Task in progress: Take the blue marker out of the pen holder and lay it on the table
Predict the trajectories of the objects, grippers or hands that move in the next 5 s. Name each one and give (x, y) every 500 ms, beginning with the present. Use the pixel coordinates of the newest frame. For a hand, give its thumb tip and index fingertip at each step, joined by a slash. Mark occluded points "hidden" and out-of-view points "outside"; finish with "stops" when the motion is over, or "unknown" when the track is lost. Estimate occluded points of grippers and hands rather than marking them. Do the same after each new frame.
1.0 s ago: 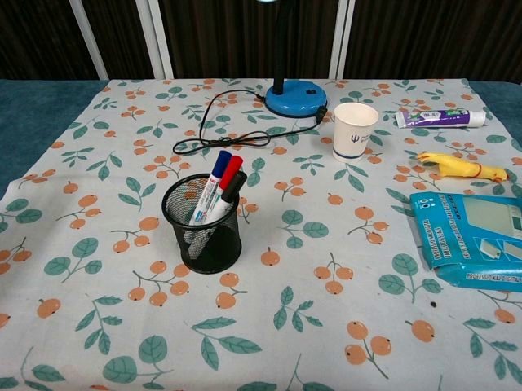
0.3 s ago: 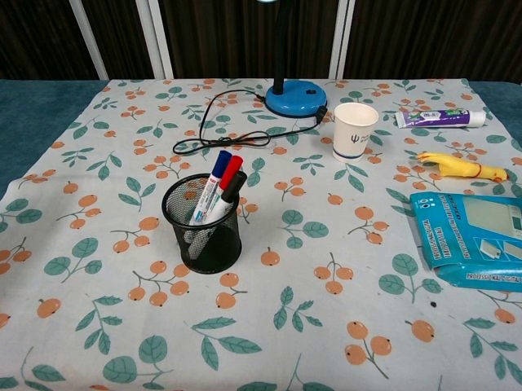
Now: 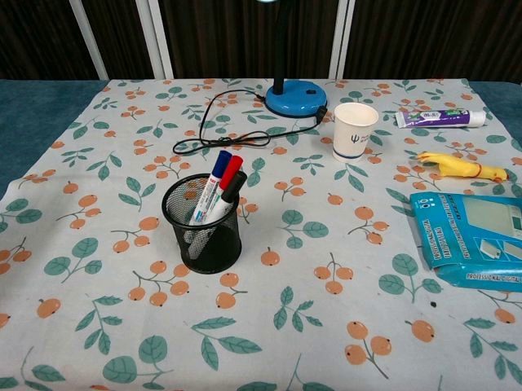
blue-capped white marker: (207, 195) (207, 195) (207, 195) (207, 195) (207, 195) (207, 195) (207, 196) (210, 193) (201, 117) (126, 75) (134, 126)
robot hand with orange thumb tip: outside outside (60, 109)/(105, 64) (154, 139)/(184, 107) (192, 172)/(214, 144) (209, 187)/(226, 156) (211, 186)/(222, 160) (214, 180)/(224, 155) (195, 103)/(206, 85) (115, 62)/(122, 44) (127, 115)/(134, 100)

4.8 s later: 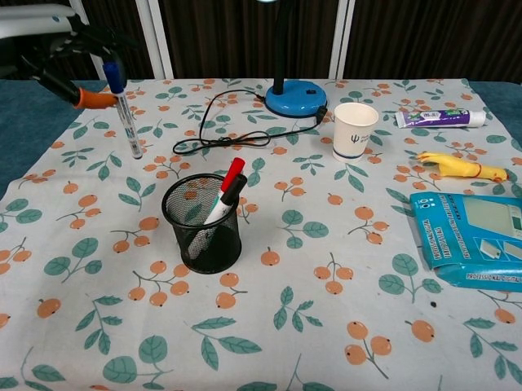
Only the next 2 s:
blue-capped white marker: (124, 110) (148, 149) (201, 181) stops
robot hand with orange thumb tip: (116, 100)/(122, 84) (144, 136)/(153, 124) (166, 133)/(191, 86) (29, 118)/(60, 54) outside

